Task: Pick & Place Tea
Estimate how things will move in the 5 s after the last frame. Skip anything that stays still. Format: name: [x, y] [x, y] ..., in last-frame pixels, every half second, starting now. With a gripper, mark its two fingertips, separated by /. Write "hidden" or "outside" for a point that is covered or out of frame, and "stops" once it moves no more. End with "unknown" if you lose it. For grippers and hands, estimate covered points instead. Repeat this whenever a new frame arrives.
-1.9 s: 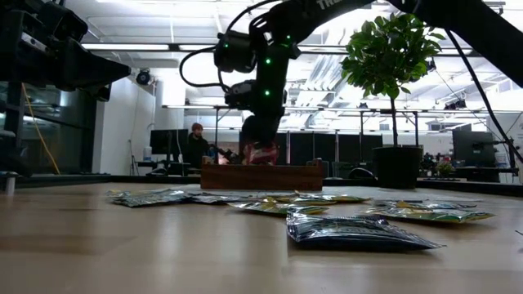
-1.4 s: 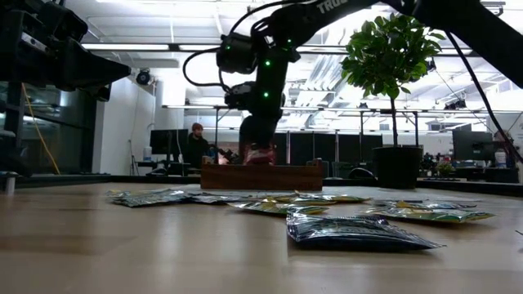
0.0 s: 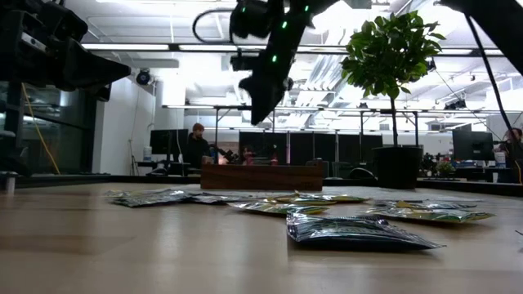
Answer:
yellow-green tea packet: [430, 215] [430, 215] [430, 215] [428, 215] [427, 215] [426, 215] [416, 212] [404, 209] [362, 169] [314, 117] [298, 113]
robot's right gripper: [253, 124]/[259, 121] [252, 104]/[255, 107] [293, 105]/[292, 114] [381, 130]/[360, 140] [413, 178]/[379, 184] [409, 214]/[377, 212] [411, 236]/[392, 233] [399, 233]/[398, 233] [357, 168]/[357, 168] [312, 98]/[312, 98] [301, 103]/[301, 103]

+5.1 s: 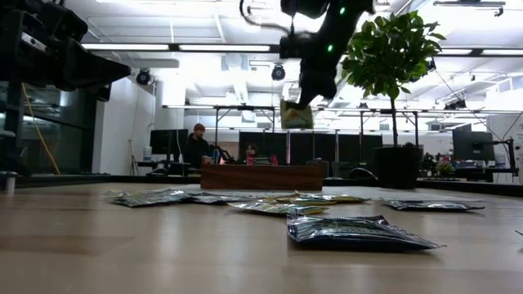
yellow-green tea packet: [297, 114] [297, 147] [296, 151] [296, 154] hidden hidden hidden hidden hidden hidden hidden
robot's right gripper: [299, 109]/[299, 109] [298, 138]/[298, 138] [298, 147]/[298, 147] [298, 148]/[299, 146] [297, 144]/[299, 140] [297, 136]/[292, 138] [303, 158]/[298, 163] [311, 168]/[305, 179] [305, 176]/[298, 188] [310, 187]/[301, 196] [310, 204]/[304, 207]

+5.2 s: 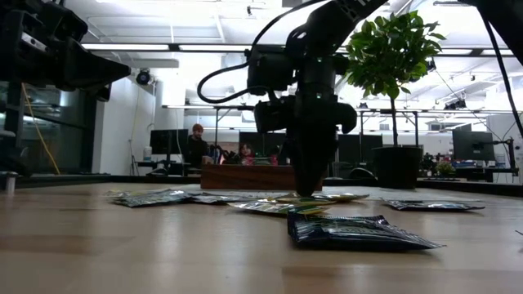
yellow-green tea packet: [330, 197] [328, 196] [323, 192] [316, 187] [295, 184] [272, 191] stops
robot's right gripper: [310, 209]/[305, 210] [306, 210]/[305, 211] [303, 202]/[303, 202] [300, 170]/[300, 170] [286, 156]/[286, 156] [287, 125]/[287, 125] [274, 155]/[273, 155] [260, 168]/[259, 168] [265, 183]/[255, 180] [265, 192]/[254, 187] [262, 202]/[254, 201]

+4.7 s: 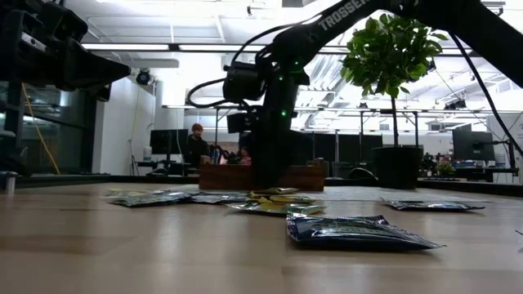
yellow-green tea packet: [274, 191] [270, 192] [264, 185] [251, 170] [267, 155] [284, 141] [290, 139] [291, 147] [291, 155] [291, 158] [290, 160]
robot's right gripper: [264, 197]/[255, 194] [262, 203]/[255, 202] [258, 198]/[257, 198] [244, 168]/[244, 168] [256, 139]/[256, 139] [279, 129]/[279, 129] [298, 142]/[298, 142] [289, 140]/[289, 140] [288, 150]/[288, 150] stops

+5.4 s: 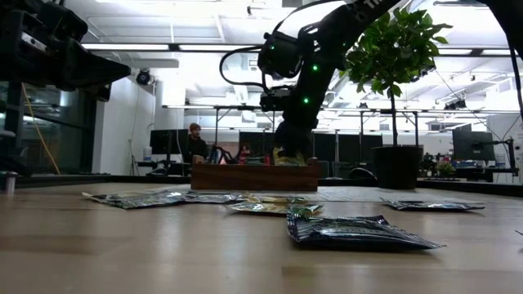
yellow-green tea packet: [290, 161] [291, 168] stops
yellow-green tea packet: [275, 208] [275, 208] [275, 208] [275, 208] [275, 208] [274, 208] [274, 207] [272, 205] [262, 192] [249, 152] [269, 127]
robot's right gripper: [286, 154]/[286, 154] [289, 154]/[292, 145] [258, 132]/[257, 127] [248, 117]/[237, 120] [250, 139]/[225, 144] [257, 191]/[229, 192] [271, 225]/[242, 223] [271, 241]/[258, 240] [238, 218]/[238, 218] [228, 139]/[228, 139] [267, 120]/[267, 120]

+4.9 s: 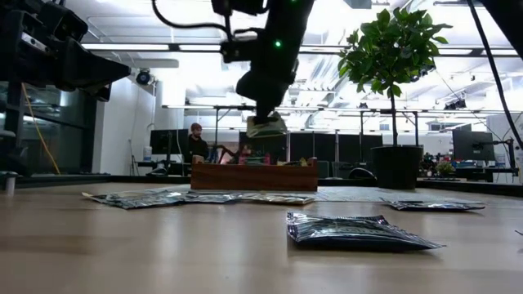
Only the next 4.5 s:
yellow-green tea packet: [266, 126] [280, 130] [288, 143] [293, 152] [292, 156] [291, 163] stops
robot's right gripper: [261, 120]/[261, 120] [278, 124]/[278, 124] [292, 138]/[292, 138] [287, 141]/[287, 141] [284, 147]/[284, 147] [286, 154]/[286, 154] [285, 158]/[286, 155] [285, 158]/[288, 150] [282, 147]/[286, 141] [268, 120]/[265, 126]

